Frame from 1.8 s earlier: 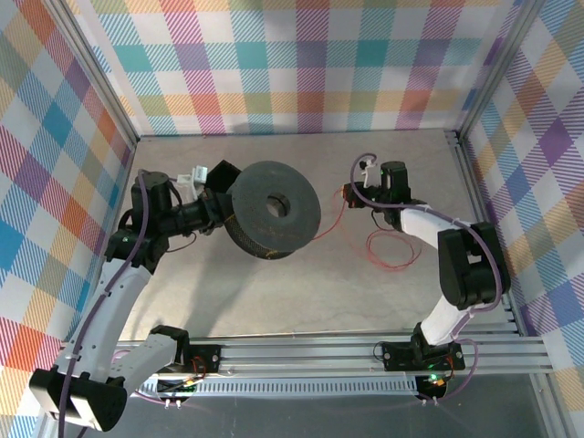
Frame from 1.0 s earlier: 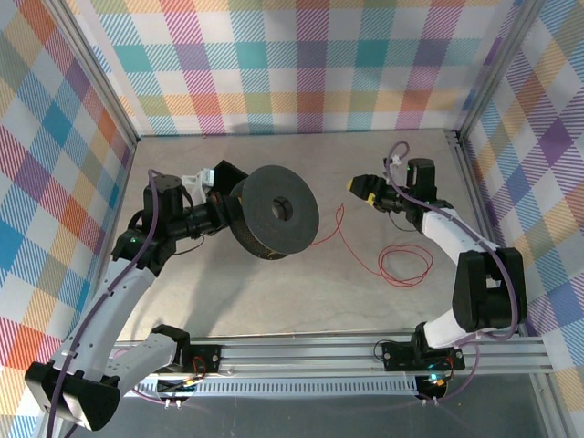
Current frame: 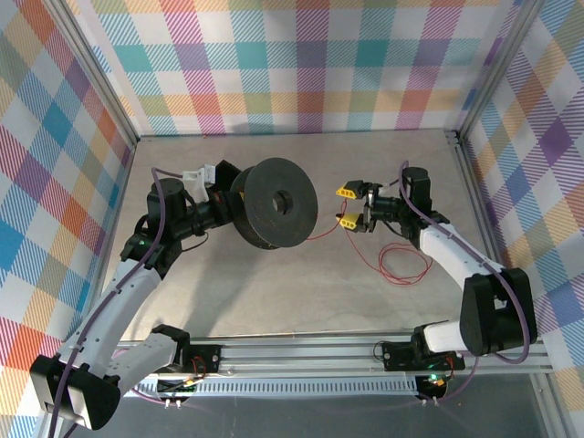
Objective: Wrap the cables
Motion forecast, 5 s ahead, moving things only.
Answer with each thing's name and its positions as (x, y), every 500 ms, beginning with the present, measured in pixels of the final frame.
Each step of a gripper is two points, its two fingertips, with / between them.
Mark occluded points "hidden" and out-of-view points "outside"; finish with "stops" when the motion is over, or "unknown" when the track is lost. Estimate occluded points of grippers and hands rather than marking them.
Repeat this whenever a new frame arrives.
dark gray spool: (274, 203) (274, 205) (276, 207) (280, 211) (292, 227) (298, 235) (309, 233) (308, 230) (304, 227) (299, 225) (292, 221)
red cable: (378, 251) (378, 251) (376, 247) (378, 241) (380, 233) (379, 219) (358, 185) (346, 187) (340, 194) (336, 203) (330, 204)
robot's left gripper: (235, 193)/(235, 193) (235, 195)/(235, 195) (237, 197)/(237, 197) (240, 196)/(241, 196) (255, 211)/(256, 211) (266, 219)/(267, 219) (278, 215)/(279, 215) (277, 211)/(278, 211) (273, 209)/(274, 209) (264, 207)/(264, 207) (262, 206)/(263, 206)
robot's right gripper: (338, 191)/(338, 212) (342, 195)/(342, 211) (343, 197)/(342, 207) (351, 194)/(351, 195) (356, 184)/(356, 184) (357, 176)/(357, 176) (329, 151)/(329, 151) (309, 161)/(310, 161) (294, 175)/(294, 175) (296, 202)/(296, 202) (303, 225)/(303, 225)

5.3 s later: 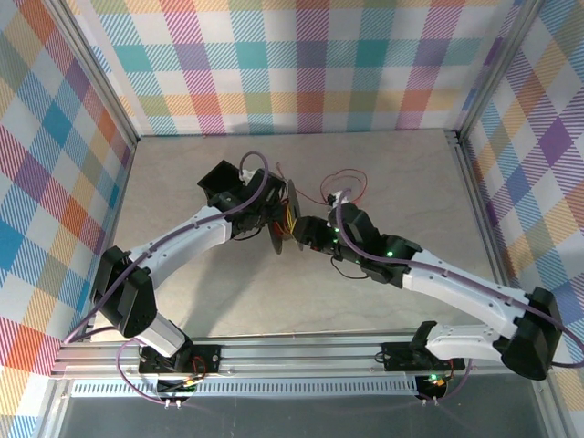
dark gray spool: (285, 216) (279, 221) (284, 224) (287, 227) (287, 227) (291, 228) (296, 220) (299, 207) (302, 206) stops
red cable: (321, 195) (315, 199) (320, 217) (324, 231) (326, 231) (330, 232) (332, 224) (333, 210) (329, 209) (323, 212) (319, 216)
robot's left gripper: (255, 202)/(256, 202) (250, 205)/(251, 205) (254, 206)/(255, 207) (255, 206)/(256, 206) (255, 207)/(256, 207) (260, 208)/(260, 208) (260, 200)/(261, 201) (263, 187)/(263, 187) stops
robot's right gripper: (298, 222)/(311, 226) (323, 198)/(344, 200) (330, 191)/(341, 190) (322, 204)/(330, 200) (319, 198)/(323, 193) (332, 189)/(336, 185) (334, 209)/(337, 209) (326, 215)/(328, 216) (316, 217)/(317, 218) (311, 223)/(312, 224) (305, 228)/(305, 230)

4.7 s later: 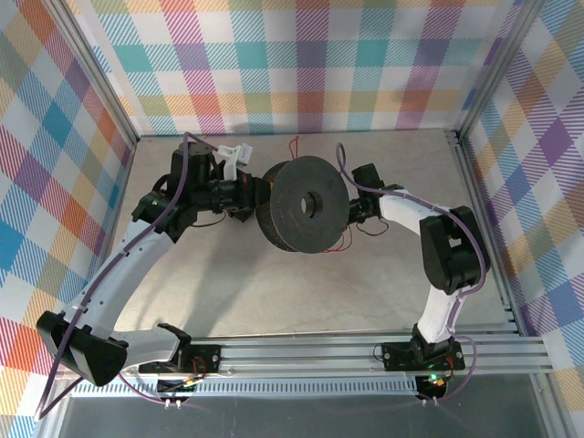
dark gray spool: (303, 204) (304, 203) (302, 193) (299, 196) (285, 225) (264, 232) (243, 198) (220, 164) (211, 152) (224, 148) (245, 161)
red cable: (319, 214) (320, 214) (325, 206) (335, 203) (350, 190) (339, 174) (339, 199) (330, 225) (326, 224) (322, 217) (330, 213)
robot's left gripper: (266, 185)/(266, 185) (266, 185)/(267, 184) (267, 173)/(267, 172) (263, 177)/(264, 176) (252, 210)/(252, 210) (235, 215)/(236, 215) (206, 189)/(207, 189) (170, 159)/(171, 158) (162, 158)/(162, 157) (179, 149)/(180, 148) (206, 151)/(206, 151)
robot's right gripper: (308, 226)/(309, 228) (303, 227)/(303, 230) (301, 231)/(300, 233) (304, 230)/(304, 230) (336, 195)/(337, 195) (319, 163)/(320, 163) (319, 202)/(320, 202) (319, 250)/(319, 250) (313, 251)/(314, 251) (315, 245)/(315, 245) (328, 230)/(329, 230)

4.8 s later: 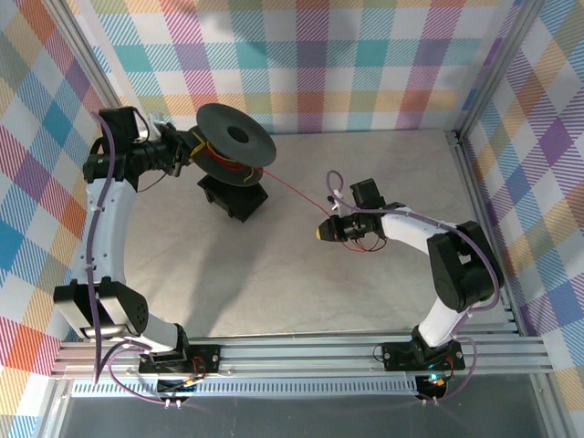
dark gray spool: (231, 145) (260, 180) (286, 212) (295, 232) (301, 227) (296, 220) (287, 215) (280, 208) stops
red cable: (319, 214) (343, 213) (362, 212) (365, 203) (353, 198) (340, 209) (326, 221) (315, 226) (315, 219) (317, 210) (317, 202)
robot's left gripper: (191, 147)/(191, 146) (226, 164)/(227, 164) (252, 196)/(253, 196) (268, 210)/(269, 211) (276, 199)/(277, 200) (271, 197)/(272, 198) (261, 194)/(262, 194) (248, 192)/(249, 192) (245, 190)/(246, 190) (246, 194)/(247, 194) (248, 196)/(249, 196)
robot's right gripper: (321, 235)/(322, 235) (334, 225)/(335, 225) (346, 214)/(347, 214) (351, 195)/(352, 196) (324, 188)/(325, 188) (309, 206)/(310, 206) (288, 227)/(289, 227) (277, 240)/(284, 238) (288, 221)/(313, 212) (288, 214)/(313, 205) (305, 203)/(330, 194)

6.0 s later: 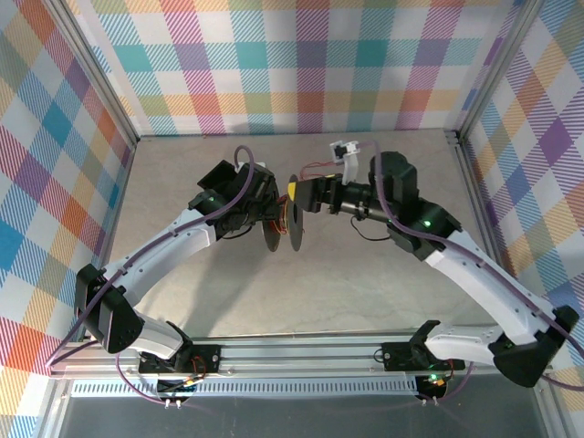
dark gray spool: (283, 214) (279, 227) (275, 240) (276, 239) (277, 239) (279, 237) (277, 228) (270, 214) (273, 211) (276, 209) (279, 206)
red cable: (312, 187) (312, 193) (312, 198) (311, 197) (309, 195) (307, 190) (298, 177) (293, 204) (295, 214) (297, 223) (300, 228)
robot's left gripper: (252, 198)/(253, 198) (252, 205)/(253, 205) (248, 221)/(249, 221) (249, 221)/(250, 221) (252, 220)/(252, 220) (252, 219)/(253, 220) (247, 212)/(248, 212) (233, 202)/(234, 201) (229, 199)/(230, 198) (231, 202)/(231, 201) (245, 200)/(246, 199)
robot's right gripper: (292, 184)/(311, 179) (355, 183)/(371, 188) (345, 183)/(354, 196) (335, 171)/(339, 182) (333, 178)/(336, 188) (331, 168)/(331, 168) (307, 148)/(307, 148) (299, 210)/(299, 210) (317, 244)/(317, 244) (317, 238)/(317, 238) (322, 221)/(323, 221)

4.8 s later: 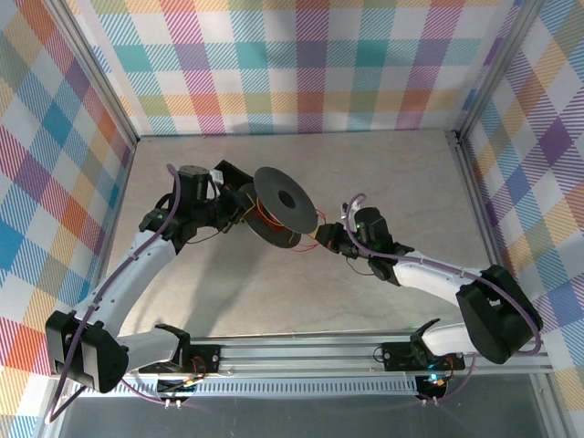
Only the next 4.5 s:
dark gray spool: (278, 207) (281, 205) (283, 204) (282, 204) (280, 201) (279, 202) (280, 205) (283, 215) (285, 231) (287, 246)
red cable: (298, 229) (301, 226) (306, 225) (313, 230) (308, 236) (307, 237) (314, 233) (331, 224) (339, 216) (346, 208)
robot's left gripper: (239, 201)/(240, 200) (248, 199)/(248, 198) (243, 197)/(243, 197) (243, 197)/(243, 197) (241, 195)/(241, 195) (240, 195)/(241, 195) (240, 195)/(241, 195) (252, 209)/(253, 209) (264, 230)/(265, 230) (254, 232)/(255, 232)
robot's right gripper: (318, 230)/(318, 231) (321, 220)/(321, 221) (325, 229)/(334, 233) (325, 241)/(338, 239) (333, 239)/(347, 241) (332, 236)/(340, 244) (324, 242)/(324, 242) (366, 215)/(366, 215) (376, 175)/(377, 176) (393, 173)/(393, 174)

